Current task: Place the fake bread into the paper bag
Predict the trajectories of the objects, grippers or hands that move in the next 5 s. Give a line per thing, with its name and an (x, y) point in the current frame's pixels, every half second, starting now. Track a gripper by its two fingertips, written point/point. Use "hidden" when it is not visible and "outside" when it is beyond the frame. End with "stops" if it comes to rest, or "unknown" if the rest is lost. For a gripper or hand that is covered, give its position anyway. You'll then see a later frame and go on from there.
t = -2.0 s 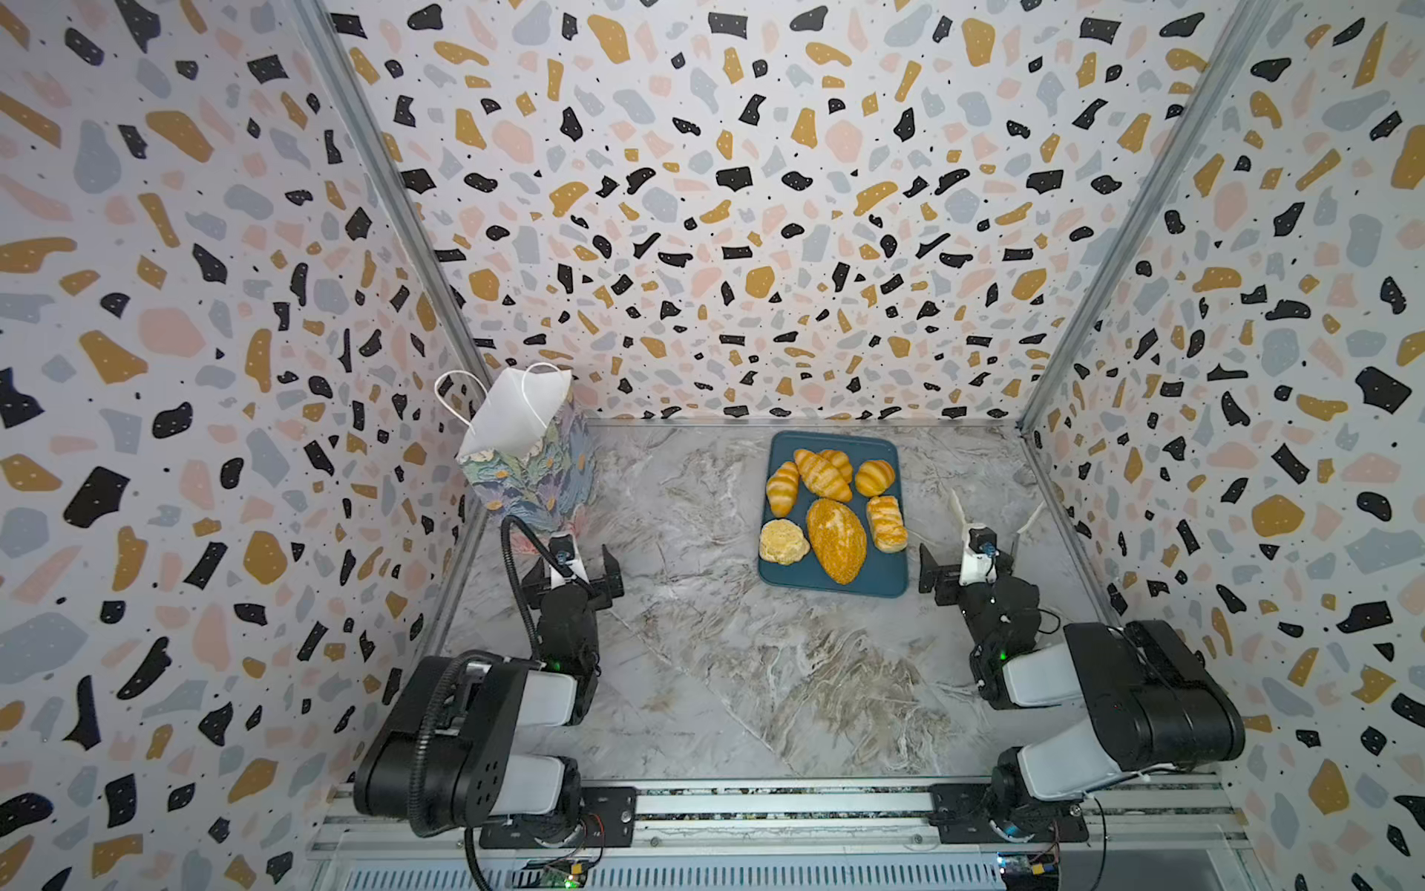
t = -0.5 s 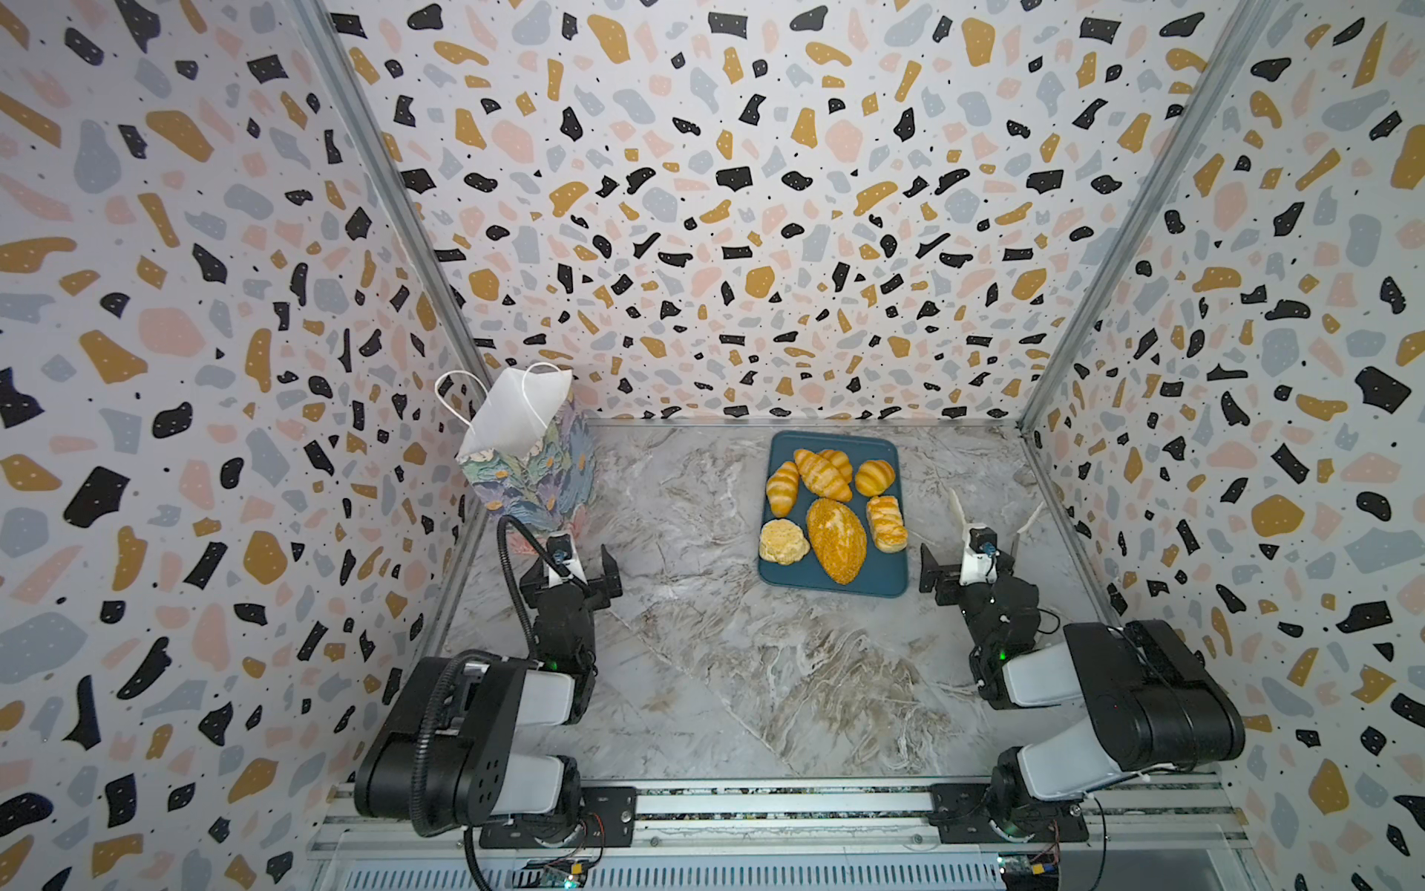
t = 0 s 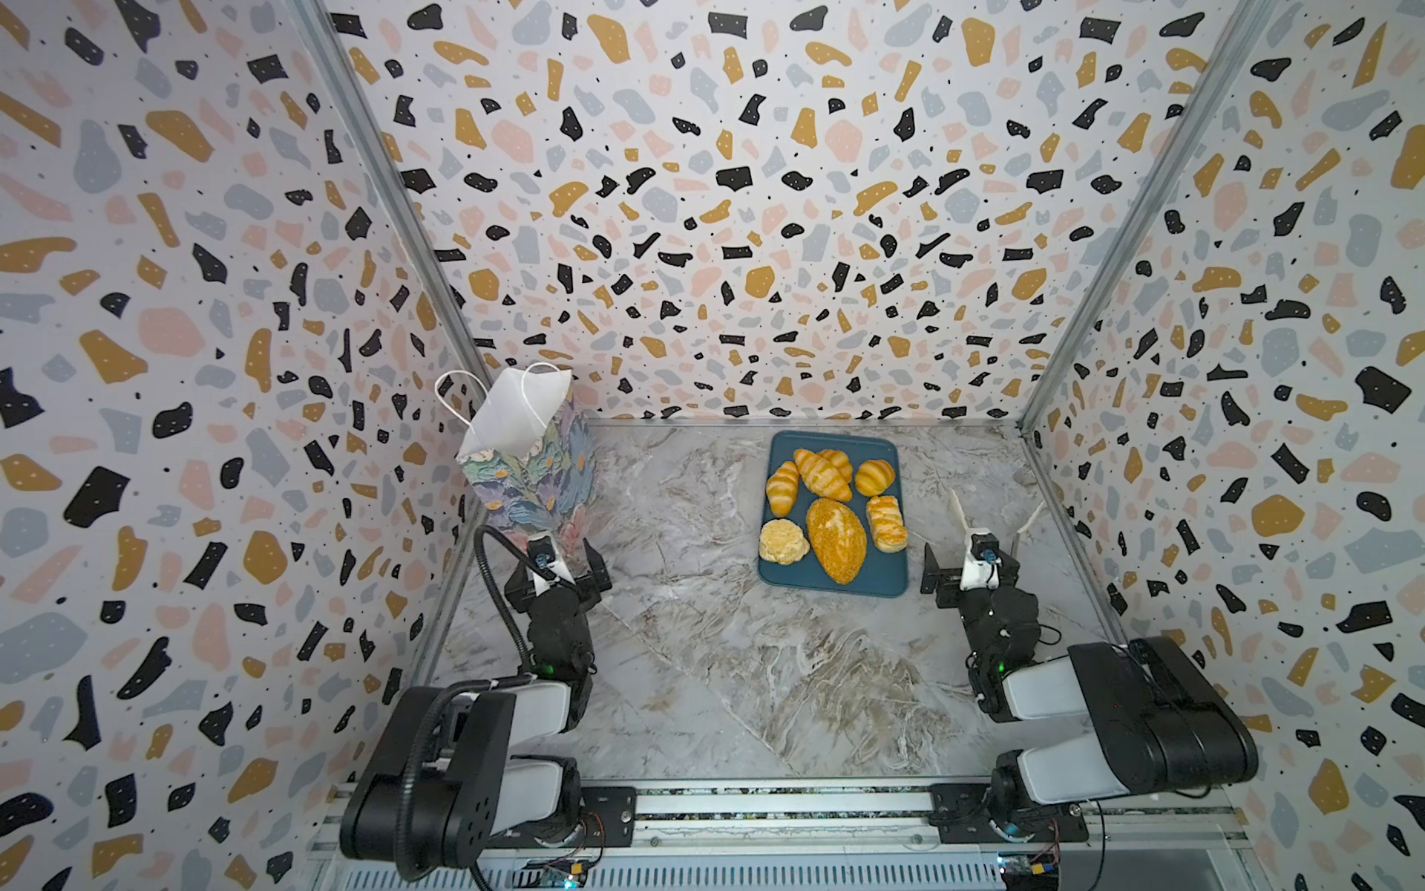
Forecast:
robot's left gripper: (523, 559)/(582, 542) (492, 576)/(549, 543) (487, 543)/(541, 505) (488, 519)/(541, 481) (492, 476)/(549, 440) (493, 417)/(554, 387) (516, 406)/(574, 385) (523, 418)/(582, 405) (528, 423)/(579, 415) (549, 429)/(579, 425) (556, 427)/(562, 427)
robot's right gripper: (929, 547)/(987, 544) (931, 535)/(990, 535) (923, 524)/(980, 525) (912, 514)/(966, 522) (897, 506)/(953, 509) (898, 500)/(953, 504) (905, 494)/(959, 499) stops

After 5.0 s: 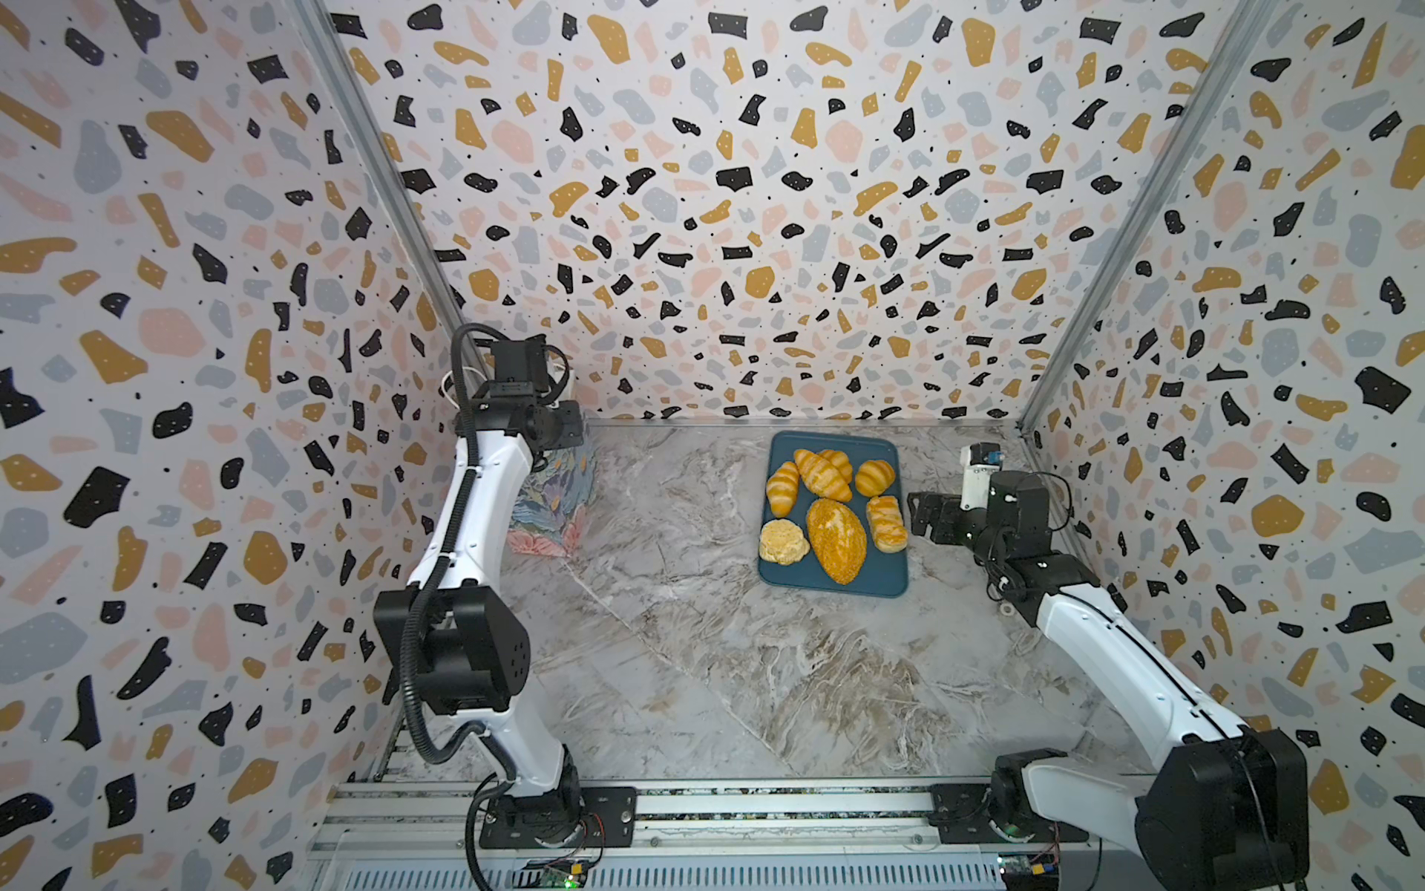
colorful paper bag: (539, 463) (541, 463) (588, 472) (632, 483) (679, 482) (655, 464) (672, 480) stops
robot's left gripper: (555, 427)/(562, 427) (564, 427)/(564, 427) (607, 428)/(607, 428) (652, 439)/(652, 439) (692, 436)/(692, 436) (668, 405)/(668, 405) (693, 442)/(693, 442) (696, 439)/(730, 437) (669, 385)/(730, 379) (574, 373)/(633, 356) (606, 425)/(649, 414)
robot's right gripper: (910, 497)/(963, 501) (913, 499)/(965, 504) (914, 502)/(967, 507) (915, 504)/(967, 509) (914, 505)/(967, 510) (914, 507)/(967, 512) (915, 507)/(968, 512) (915, 508)/(968, 512) (915, 508)/(970, 514) (919, 513)/(973, 519) (941, 515)/(996, 527)

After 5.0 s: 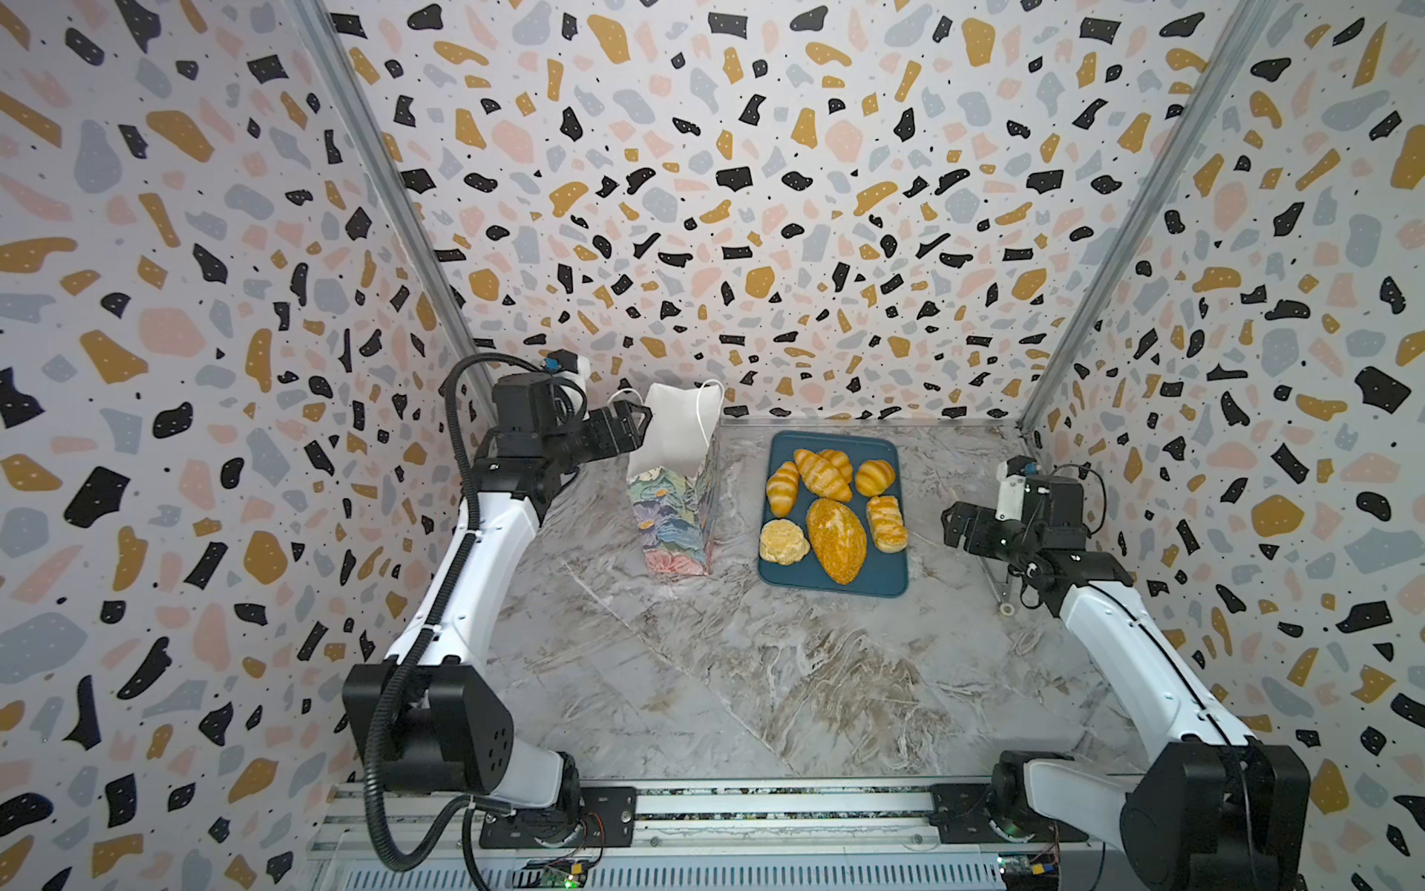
robot's left gripper: (606, 422)/(647, 413) (614, 411)/(630, 409) (626, 403)/(626, 403) (626, 413)/(626, 413) (606, 415)/(606, 415) stops
robot's right gripper: (942, 516)/(996, 528) (945, 517)/(999, 531) (955, 517)/(1010, 533) (972, 523)/(1031, 540) (975, 538)/(1034, 550) (973, 554)/(1030, 561) (970, 564)/(1026, 570) (970, 554)/(1021, 559) stops

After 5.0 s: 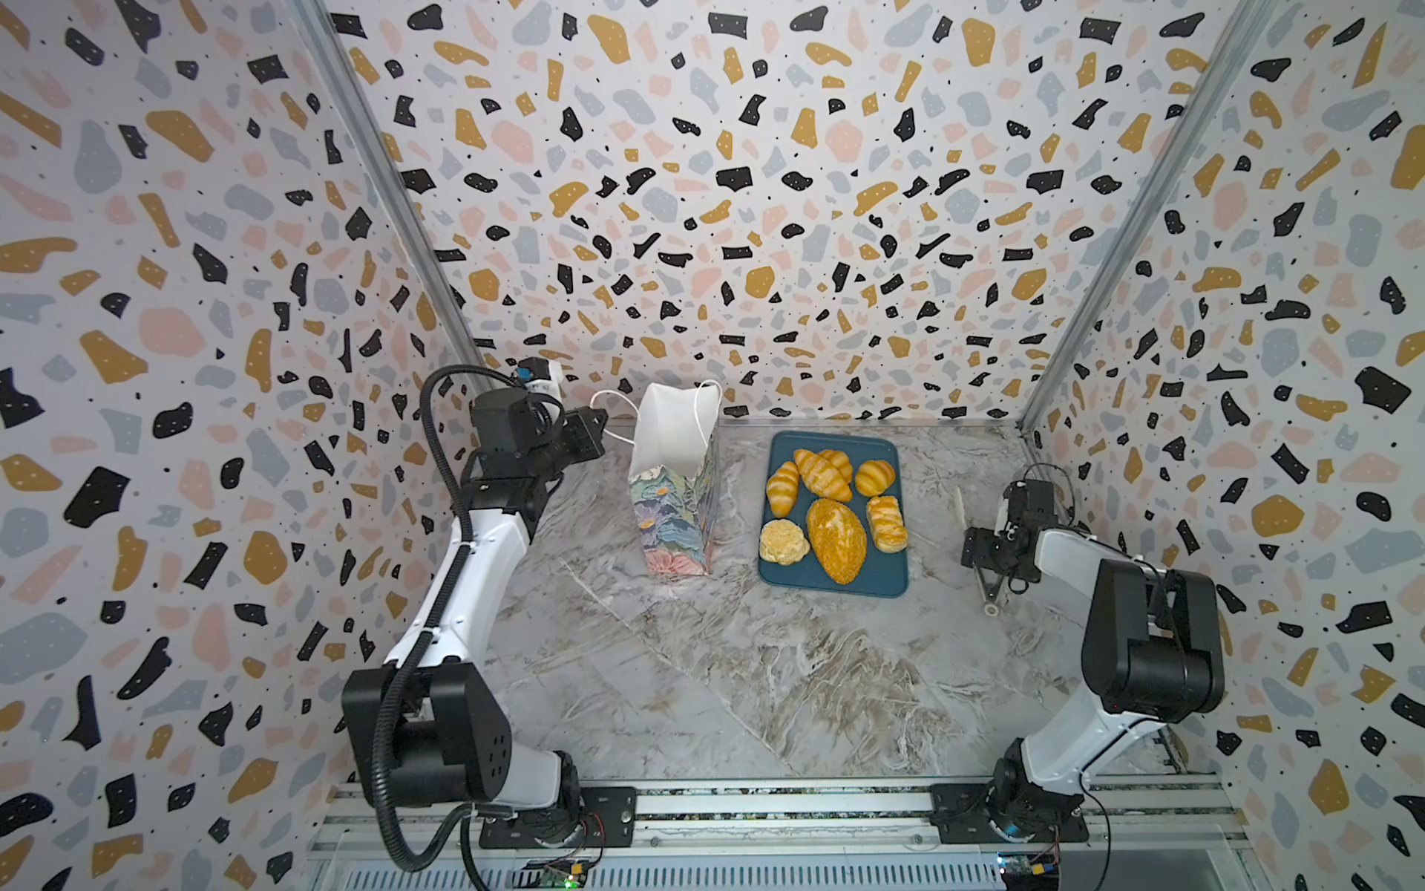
white-tipped metal tongs: (993, 544) (993, 544) (995, 544) (985, 527) (959, 513) (922, 524) (884, 541) (853, 562) (822, 584) (813, 579) (805, 574)
robot's right gripper: (968, 553)/(1012, 565) (965, 567)/(1012, 579) (971, 565)/(1005, 575) (964, 541)/(997, 548) (941, 528)/(977, 529) (907, 538)/(943, 534) (879, 564)/(913, 555) (835, 597)/(866, 579) (822, 608)/(851, 587) (813, 606)/(840, 585) (808, 598)/(832, 578)

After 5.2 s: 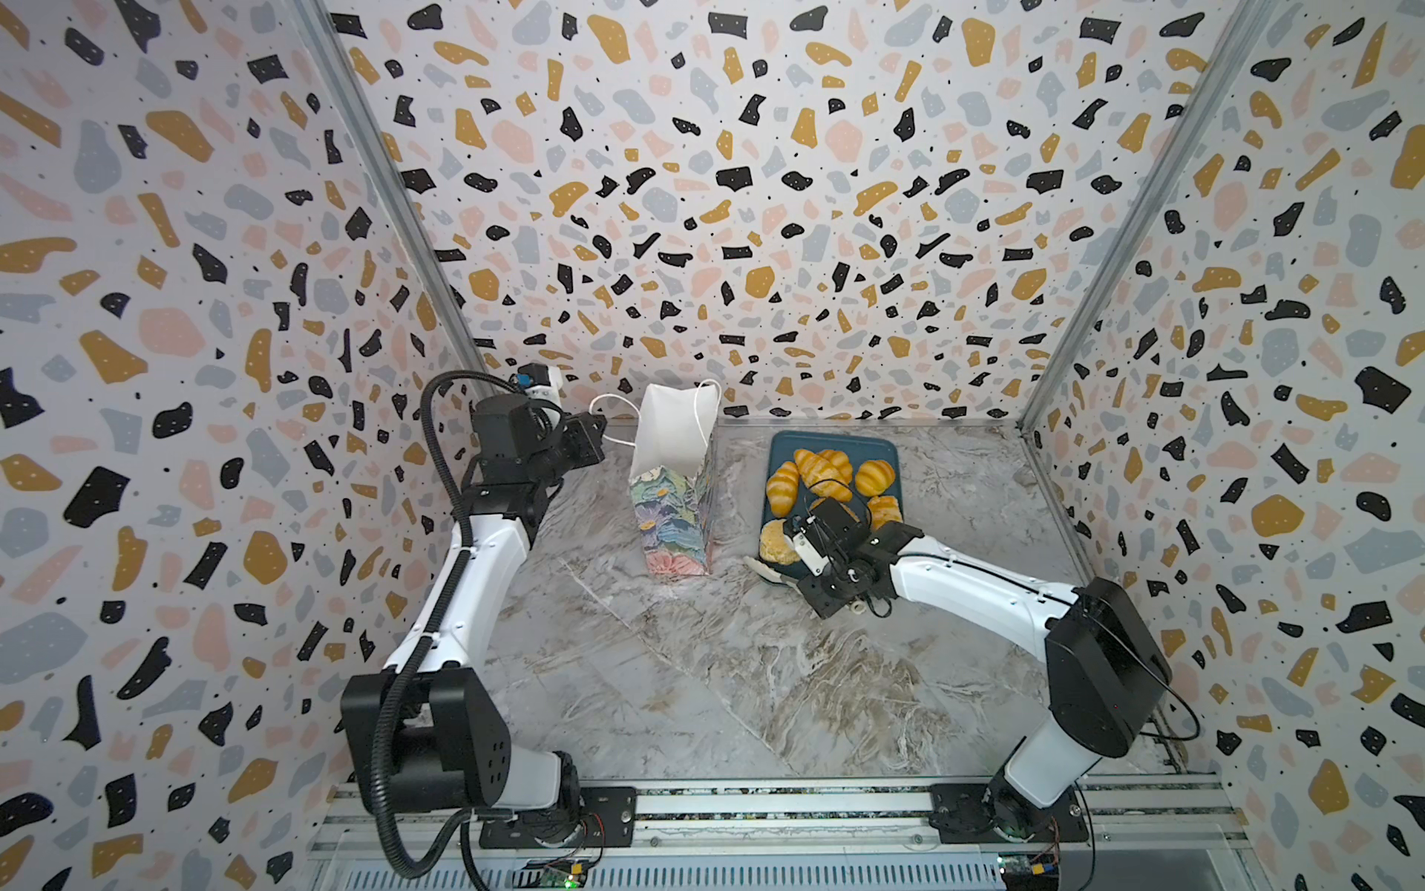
white-tipped metal tongs: (802, 572) (803, 571) (807, 567) (811, 558) (818, 541) (821, 521) (818, 500) (810, 475) (783, 451) (736, 441) (694, 452)
round pale bread: (781, 541) (781, 541) (780, 537) (782, 522) (785, 495) (789, 469) (788, 443) (780, 412) (751, 385) (702, 372) (659, 387)
robot's right gripper: (808, 600)/(831, 581) (809, 594)/(830, 577) (814, 591)/(830, 579) (815, 580)/(830, 569) (815, 560)/(830, 551) (816, 540)/(831, 532) (814, 526)/(828, 519) (802, 499)/(817, 493) (785, 468)/(800, 461) (729, 470)/(744, 461) (695, 480)/(709, 469)

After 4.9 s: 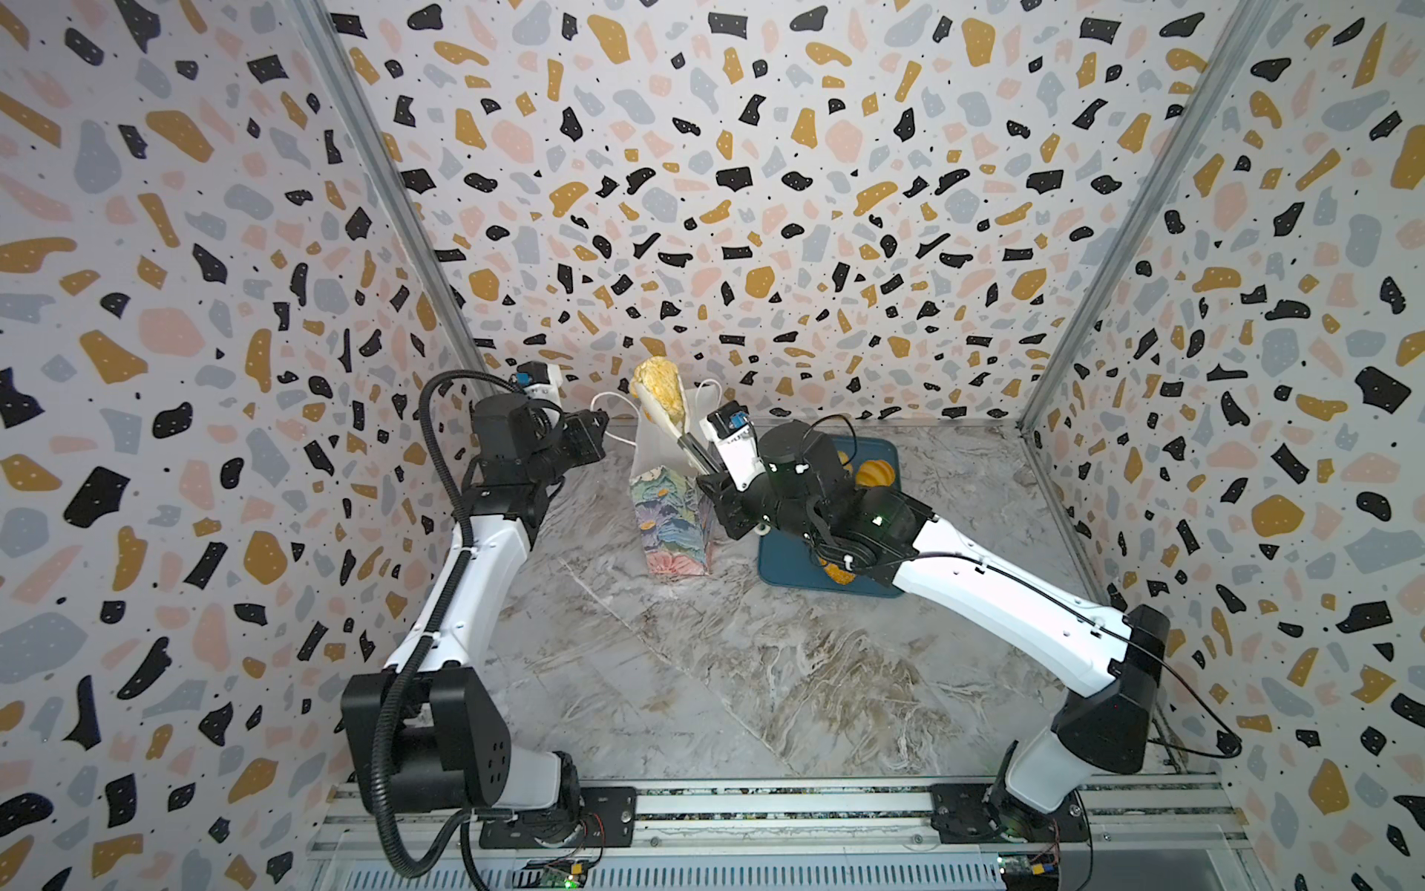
white-tipped metal tongs: (697, 450) (689, 461) (701, 470) (708, 469) (713, 460) (716, 451) (741, 443) (786, 466) (839, 488) (850, 513) (864, 543)
round pale bread: (661, 383) (657, 403) (672, 421) (679, 423) hidden hidden hidden hidden hidden hidden hidden
robot's right gripper: (700, 479)/(714, 469) (694, 495)/(708, 485) (706, 500)/(723, 489) (708, 502)/(735, 486) (707, 487)/(734, 471) (708, 479)/(735, 462) (739, 478)/(769, 460) (782, 496)/(813, 481) (828, 517)/(860, 506) (848, 547)/(879, 536) (867, 575)/(897, 567)

